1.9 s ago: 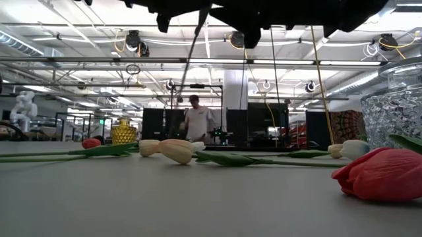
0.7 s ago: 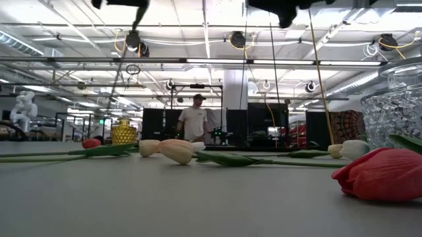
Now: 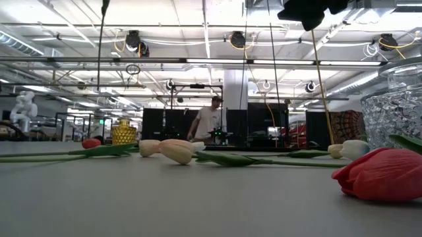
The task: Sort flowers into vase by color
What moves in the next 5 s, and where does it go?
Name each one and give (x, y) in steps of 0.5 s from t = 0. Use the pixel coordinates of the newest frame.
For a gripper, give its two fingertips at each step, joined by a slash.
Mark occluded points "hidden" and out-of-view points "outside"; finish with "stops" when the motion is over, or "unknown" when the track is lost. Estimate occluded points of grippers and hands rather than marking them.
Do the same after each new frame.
red tulip with green stem: (104, 12) (107, 10) (128, 32) (131, 46) (130, 55) (131, 61) (134, 68) (135, 74) (135, 77) (134, 79) (134, 80)
robot's left gripper: outside outside (134, 22)/(134, 22) (135, 36)/(135, 36) (131, 44)/(131, 44) (135, 49)/(135, 49) (138, 57)/(138, 57) (140, 65)/(140, 65) (138, 71)/(139, 71) (138, 73)/(139, 73) (137, 75)/(139, 75)

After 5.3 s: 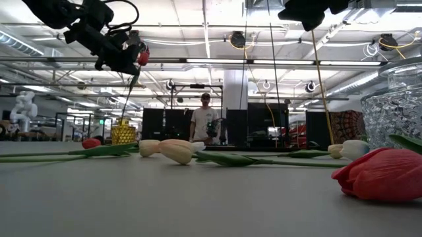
red tulip with green stem: (134, 81) (137, 80) (137, 89) (141, 92) stops
robot's left gripper: (138, 75)/(139, 75) (140, 74)/(141, 73) (138, 75)/(143, 73) (132, 75)/(137, 73) (126, 59)/(130, 57) (124, 63)/(128, 59) (116, 57)/(120, 52) (107, 59)/(112, 53) (108, 60)/(113, 53) (109, 63)/(116, 56) (112, 69)/(119, 62)
robot's right gripper: (285, 9)/(279, 17) (285, 9)/(279, 17) (285, 9)/(279, 17) (286, 9)/(279, 18) (286, 11)/(280, 19) (287, 12)/(280, 20) (288, 15)/(282, 23) (289, 15)/(282, 23) (291, 21)/(284, 28) stops

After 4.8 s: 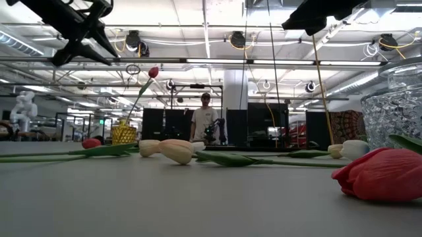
robot's left gripper: (111, 66)/(117, 58) (107, 82)/(116, 76) (99, 103)/(110, 99) (120, 114)/(130, 110) (121, 116)/(130, 113) (112, 120)/(116, 121) (107, 119)/(109, 121) (99, 136)/(101, 138) (97, 140)/(98, 143) (114, 131)/(114, 134) (115, 131)/(113, 133)
robot's right gripper: (290, 19)/(283, 26) (291, 19)/(283, 26) (291, 20)/(283, 26) (297, 32)/(288, 35) (297, 31)/(288, 35) stops

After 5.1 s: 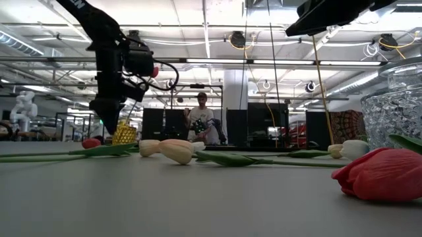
robot's left gripper: (114, 131)/(111, 133) (109, 131)/(105, 133) (120, 129)/(114, 132) (141, 124)/(136, 128) (136, 141)/(131, 146) (143, 140)/(139, 144) (139, 142)/(135, 145) stops
robot's right gripper: (296, 29)/(287, 34) (299, 35)/(290, 39) stops

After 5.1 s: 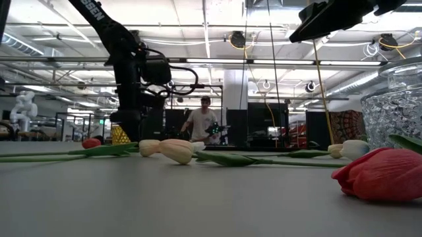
robot's left gripper: (140, 143)/(137, 145) (137, 143)/(134, 146) (138, 151)/(135, 153) (143, 145)/(141, 148) (142, 146)/(140, 148) (141, 147)/(140, 149) (136, 155)/(134, 156) (144, 145)/(142, 146) (143, 147)/(142, 148) (142, 152)/(141, 153) (140, 153)/(139, 154)

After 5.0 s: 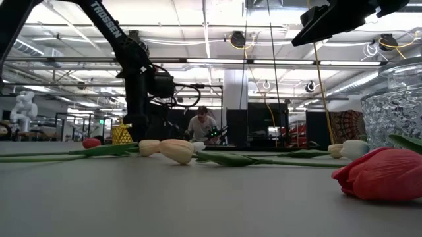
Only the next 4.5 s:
red tulip with green stem: (119, 145) (113, 145) (112, 143) (110, 141) (118, 123) (127, 91) (124, 76) (134, 71) (159, 61) (169, 51)
robot's left gripper: (140, 153)/(139, 154) (140, 154)/(140, 154) (138, 147)/(138, 147) (138, 143)/(138, 143) (145, 124)/(145, 124) (162, 72)/(162, 72) (142, 73)/(142, 73) (160, 61)/(160, 61) (184, 44)/(184, 44) (181, 31)/(181, 31)
robot's right gripper: (302, 40)/(294, 44) (302, 40)/(294, 44) (302, 40)/(294, 44) (302, 40)/(293, 44) (302, 40)/(294, 44) (302, 40)/(293, 44) (281, 30)/(277, 31) (263, 22)/(262, 23) (241, 18)/(242, 19) (251, 26)/(252, 26)

